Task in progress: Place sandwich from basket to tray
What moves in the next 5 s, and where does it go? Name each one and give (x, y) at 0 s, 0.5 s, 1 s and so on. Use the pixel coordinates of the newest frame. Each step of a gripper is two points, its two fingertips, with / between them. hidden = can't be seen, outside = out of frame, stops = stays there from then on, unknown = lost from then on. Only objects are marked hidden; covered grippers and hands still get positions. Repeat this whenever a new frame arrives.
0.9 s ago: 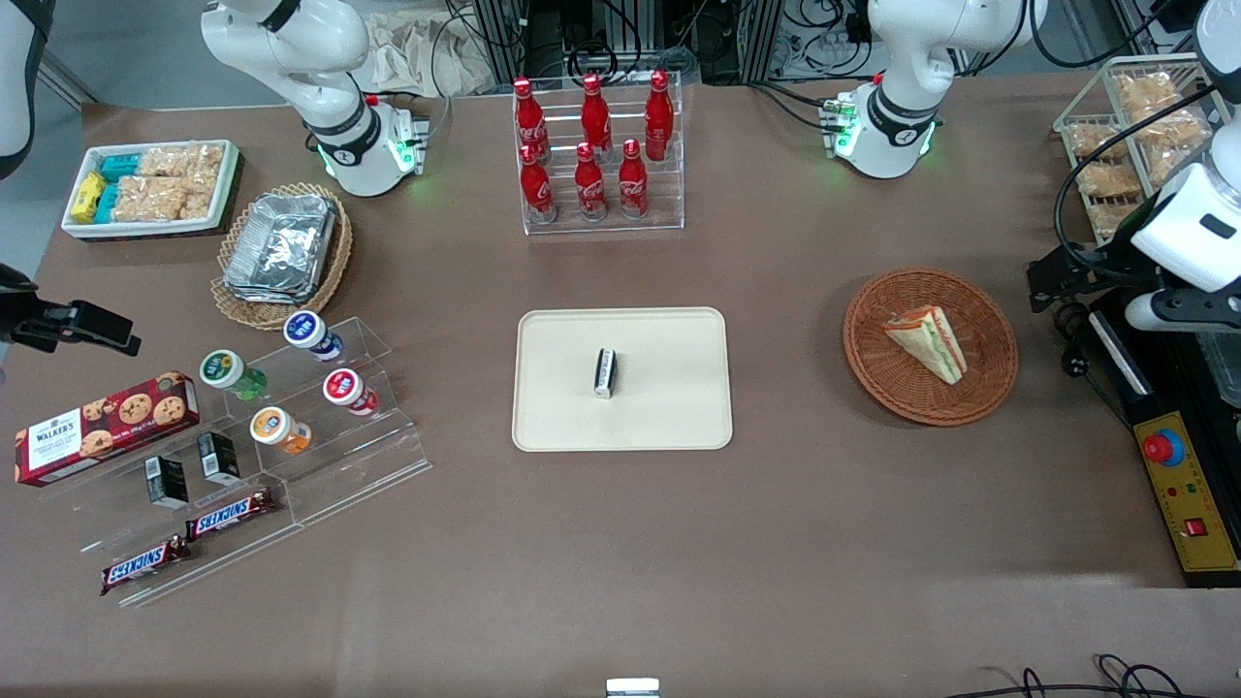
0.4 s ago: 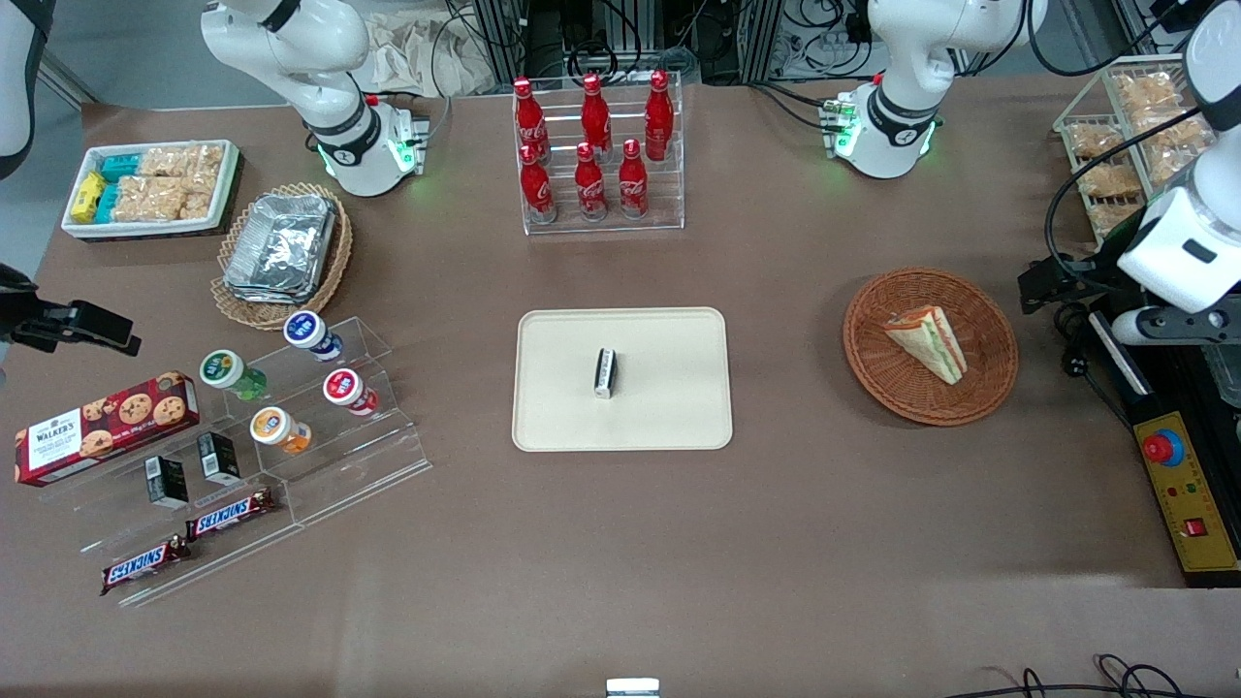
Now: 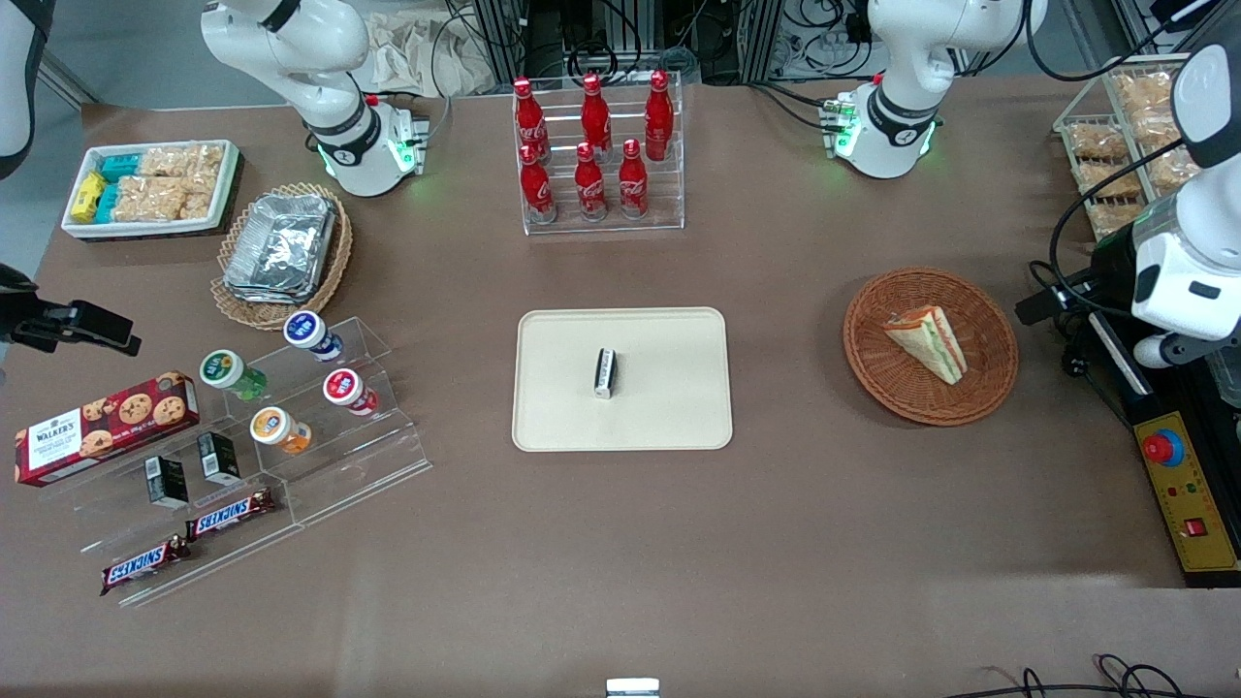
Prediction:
wrapped triangular sandwich: (929, 341) (929, 341) (929, 341) (929, 341) (929, 341) (929, 341) (930, 344) (952, 351) (1006, 338) (938, 351) (777, 385)
gripper: (1024, 317)/(1089, 290) (999, 338)/(1045, 300) (969, 342)/(1005, 305) (941, 346)/(973, 313) (926, 348)/(956, 317) (917, 351)/(947, 322) (918, 350)/(933, 337) (930, 353)/(940, 346) (1001, 329)/(1017, 324) (922, 320)/(942, 320) (763, 363)/(780, 366)

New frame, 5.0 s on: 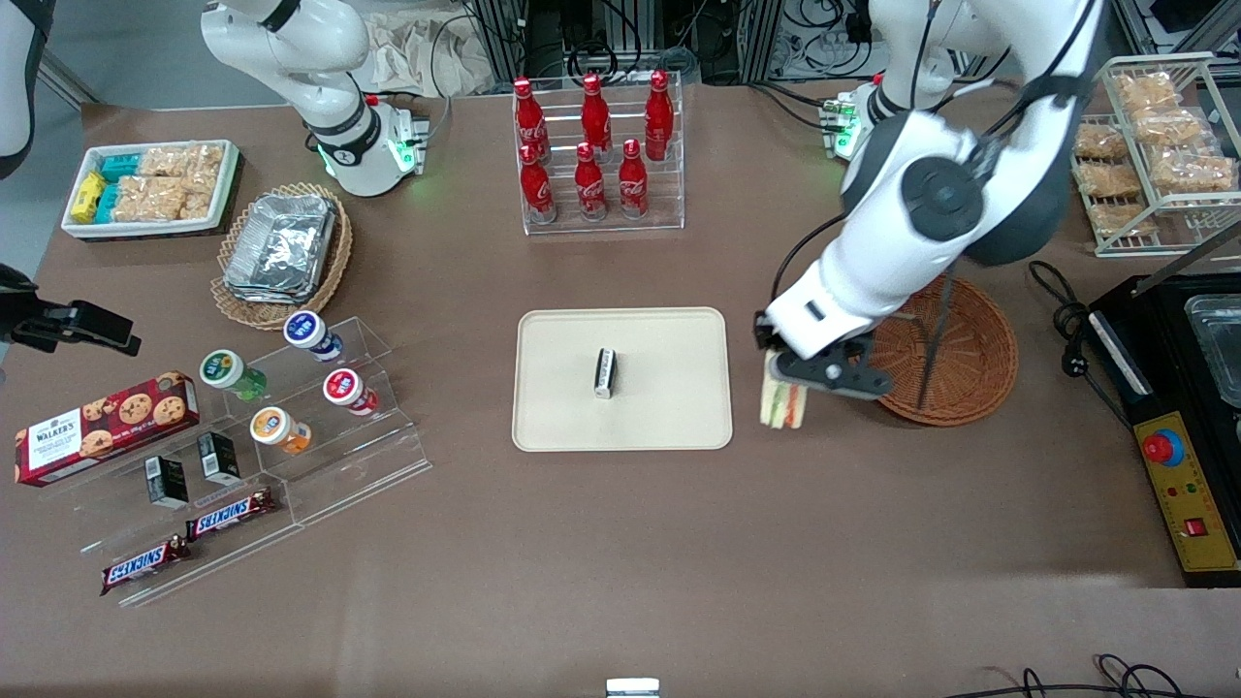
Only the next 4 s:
wrapped triangular sandwich: (783, 384) (708, 394) stops
gripper: (771, 358)/(788, 362) (689, 381)/(704, 383) (697, 380)/(710, 381) (692, 378)/(714, 378) (674, 380)/(725, 380) (723, 369)/(783, 366) (899, 404)/(972, 401) (1022, 341)/(1099, 333) (1037, 302)/(1116, 291)

